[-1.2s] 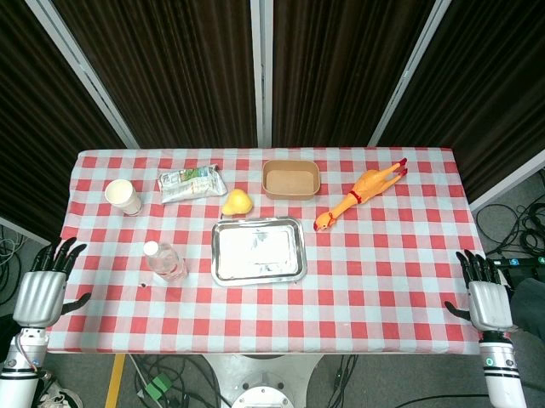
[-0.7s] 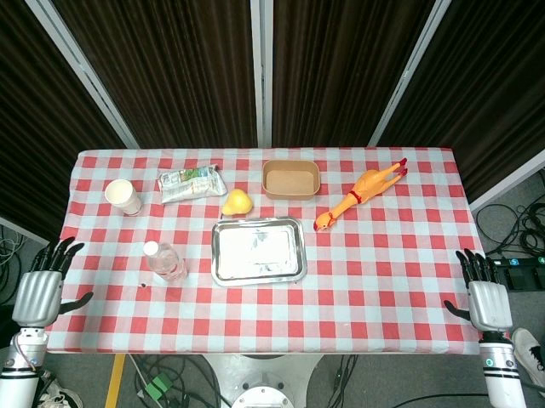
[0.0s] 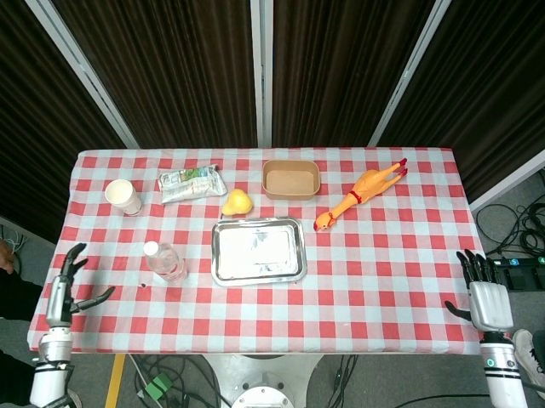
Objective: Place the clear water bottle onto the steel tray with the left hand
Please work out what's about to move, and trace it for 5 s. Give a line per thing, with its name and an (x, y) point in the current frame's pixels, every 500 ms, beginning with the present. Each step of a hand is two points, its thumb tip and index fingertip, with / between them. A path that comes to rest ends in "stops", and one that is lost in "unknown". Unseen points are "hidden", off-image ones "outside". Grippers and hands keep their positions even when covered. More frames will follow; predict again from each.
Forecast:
clear water bottle: (166, 262) (166, 262) (166, 262) (165, 261) (161, 252) (152, 225) (164, 231) (194, 237) (182, 230) (173, 225) (202, 233)
left robot hand: (113, 288)/(84, 245) (151, 283)/(128, 238) (175, 279)/(158, 235) (185, 267)/(172, 232) (182, 258)/(167, 234) (176, 232)/(167, 212) (187, 238)/(179, 216) (215, 246)/(208, 222) (205, 240)/(197, 217) (196, 234)/(188, 213) (223, 241)/(215, 220)

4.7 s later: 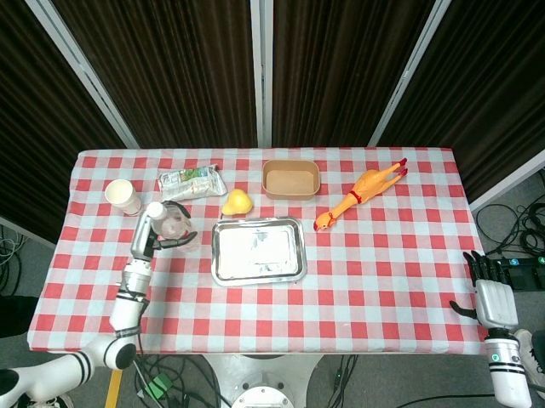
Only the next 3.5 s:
clear water bottle: (173, 224) (221, 239) (234, 246) (236, 250) stops
left robot hand: (196, 233)/(187, 212) (241, 247)/(233, 225) (253, 252)/(244, 228) (253, 259)/(247, 227) (252, 258)/(238, 208) (249, 255)/(232, 199) (201, 217)/(172, 155) (138, 214)/(118, 167)

